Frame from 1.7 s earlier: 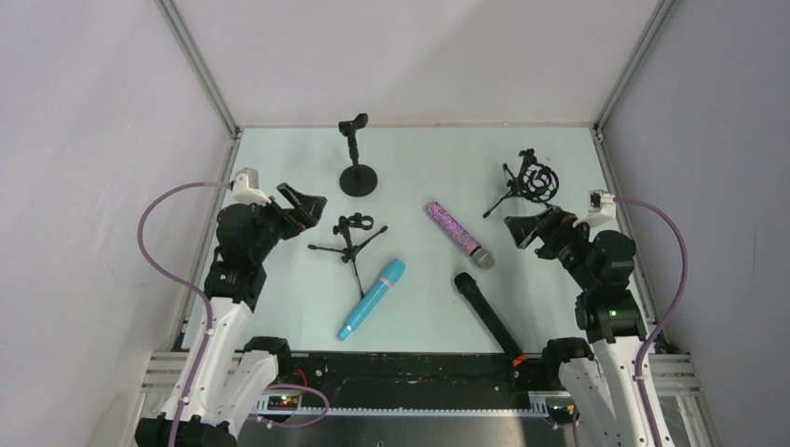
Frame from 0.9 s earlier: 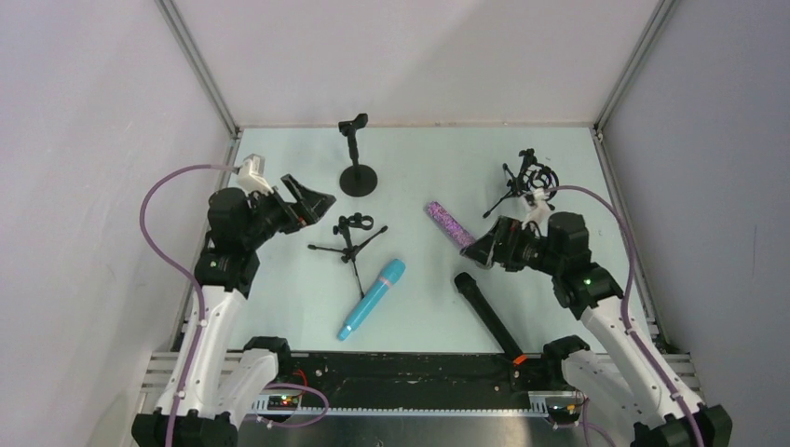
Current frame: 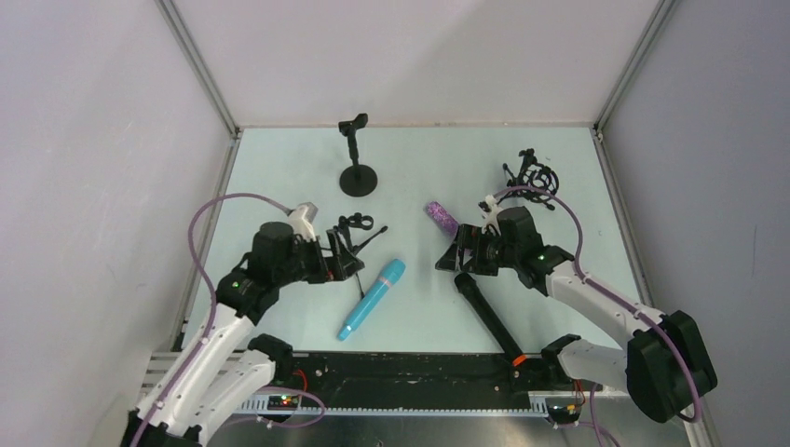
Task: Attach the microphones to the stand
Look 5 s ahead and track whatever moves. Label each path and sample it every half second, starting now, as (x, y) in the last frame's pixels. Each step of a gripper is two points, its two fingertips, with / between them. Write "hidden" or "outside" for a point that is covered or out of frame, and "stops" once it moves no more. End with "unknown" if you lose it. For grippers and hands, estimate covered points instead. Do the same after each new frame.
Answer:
blue microphone: (373, 299) (373, 299) (373, 299) (373, 299) (392, 286) (411, 277) stops
robot's left gripper: (334, 265)/(362, 263) (338, 278)/(371, 285) (348, 284)/(381, 296) (354, 306)/(376, 315) (374, 305)/(383, 309) (398, 285)/(412, 291) (392, 282)/(418, 293) (394, 282)/(419, 293) (396, 282)/(422, 294) (393, 254)/(427, 269) (358, 219)/(394, 231)
robot's right gripper: (437, 265)/(461, 268) (435, 267)/(460, 270) (436, 265)/(461, 268) (438, 264)/(463, 267) (444, 257)/(470, 261) (447, 257)/(473, 261) (447, 258)/(472, 262) (447, 257)/(473, 262) (446, 258)/(471, 262) (446, 253)/(470, 257) (474, 224)/(495, 221)

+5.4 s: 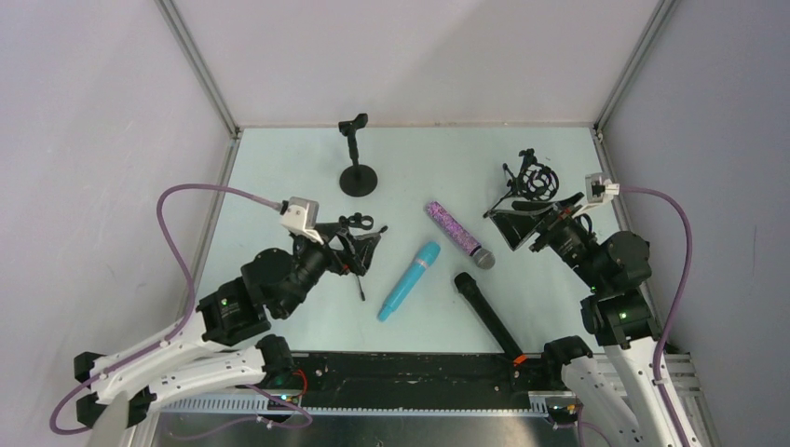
blue microphone: (410, 282) (410, 282) (410, 282) (410, 281) (412, 274) (414, 266) (414, 242) (414, 218) (433, 226) (443, 239) (447, 244)
robot's left gripper: (343, 223)/(379, 233) (375, 237)/(410, 252) (396, 271)/(426, 289) (392, 291)/(414, 306) (400, 296)/(408, 302) (400, 281)/(409, 286) (401, 255)/(411, 259) (406, 239)/(413, 245) (433, 257)/(438, 264) (439, 267)/(444, 274) (441, 270)/(446, 276)
robot's right gripper: (490, 209)/(513, 201) (483, 209)/(506, 206) (472, 225)/(496, 230) (467, 242)/(493, 248) (462, 247)/(487, 254) (449, 251)/(471, 257) (453, 246)/(471, 243) (451, 241)/(457, 229) (439, 245)/(437, 230) stops

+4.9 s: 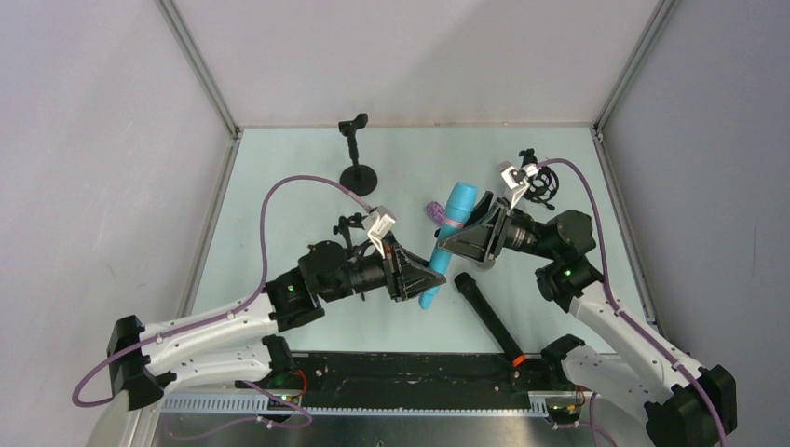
blue microphone: (447, 243) (447, 247) (453, 242) (457, 254) (463, 264) (472, 264) (471, 264) (465, 259) stops
robot's left gripper: (440, 269)/(445, 276) (437, 268)/(445, 278) (406, 238)/(431, 245) (372, 222)/(402, 221) (355, 255)/(383, 252) (360, 262)/(394, 261) (349, 246)/(386, 252) (369, 205)/(405, 222) (339, 194)/(373, 210) (341, 202)/(365, 234) (349, 211)/(366, 241)
robot's right gripper: (437, 243)/(435, 233) (435, 242)/(435, 236) (441, 236)/(445, 231) (444, 245)/(449, 241) (450, 255)/(456, 253) (459, 254)/(466, 254) (460, 256)/(467, 256) (452, 249)/(458, 249) stops

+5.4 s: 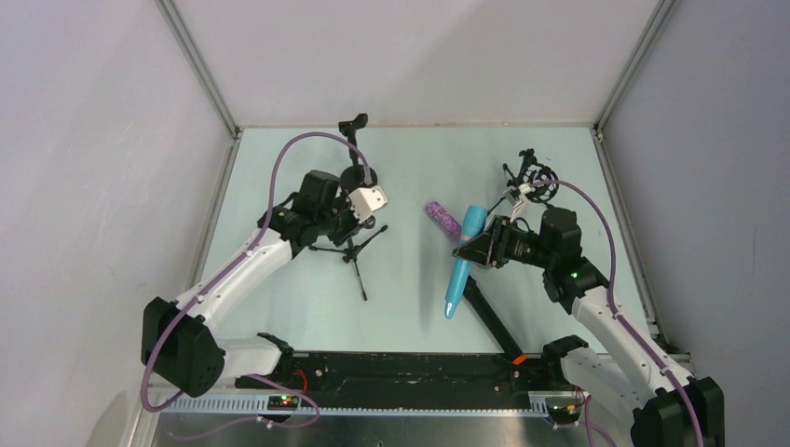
blue microphone: (465, 261) (471, 255) (479, 248) (484, 245) (485, 243) (486, 242) (478, 239) (463, 231) (441, 225) (442, 218) (446, 214)
black tripod stand with ring clip: (352, 248) (368, 255) (393, 263) (403, 271) stops
robot's left gripper: (351, 221)/(357, 231) (359, 226)/(365, 238) (397, 232)/(401, 245) (407, 242)/(411, 255) (407, 228)/(419, 265) (423, 201)/(434, 243) (390, 162)/(412, 193) (377, 180)/(403, 203) (372, 171)/(400, 195) stops
robot's right gripper: (454, 251)/(459, 250) (460, 244)/(465, 243) (468, 239)/(473, 238) (474, 236)/(478, 235) (475, 236)/(479, 234) (475, 235)/(480, 233) (468, 233)/(474, 232) (449, 225)/(456, 221) (427, 222)/(436, 215) (430, 218)/(442, 211) (431, 228)/(441, 217)

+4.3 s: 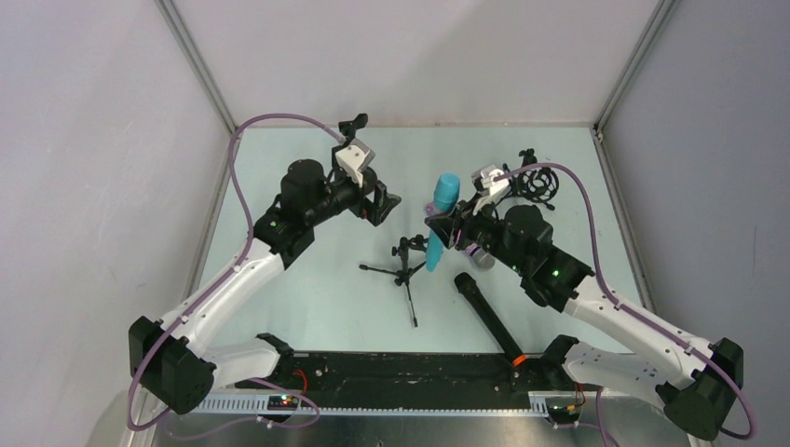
blue microphone: (441, 220) (445, 215) (449, 211) (452, 203) (450, 205) (448, 208) (446, 210) (439, 212) (441, 216) stops
robot's right gripper: (428, 217)/(439, 211) (432, 222)/(443, 213) (436, 223)/(445, 212) (435, 205)/(445, 194) (441, 195)/(452, 187) (438, 205)/(448, 197) (431, 210)/(441, 201) (423, 214)/(433, 204) (425, 217)/(435, 207) stops

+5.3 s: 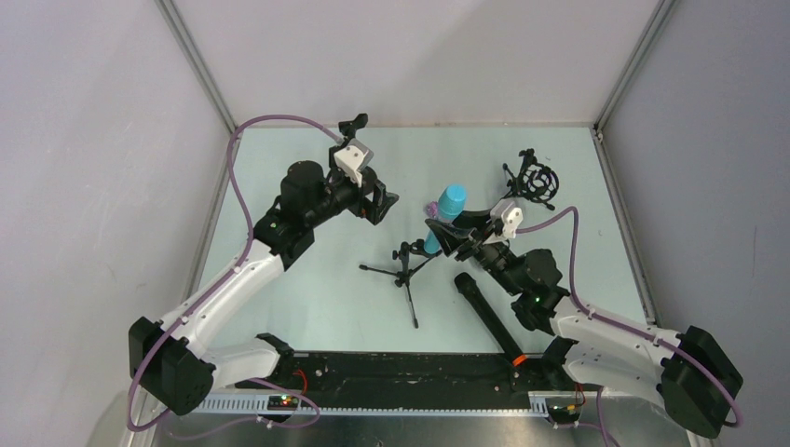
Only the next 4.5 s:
robot's left gripper: (369, 172)/(397, 195) (369, 172)/(397, 195) (369, 172)/(397, 195) (368, 172)/(397, 195) (369, 172)/(397, 196) (398, 194)/(412, 227) (413, 220)/(413, 255) (414, 237)/(415, 269) (414, 245)/(415, 272) (415, 250)/(415, 264)
robot's right gripper: (426, 221)/(436, 211) (426, 220)/(437, 211) (427, 220)/(438, 213) (425, 227)/(442, 216) (428, 259)/(457, 236) (432, 272)/(460, 247) (435, 274)/(463, 250) stops

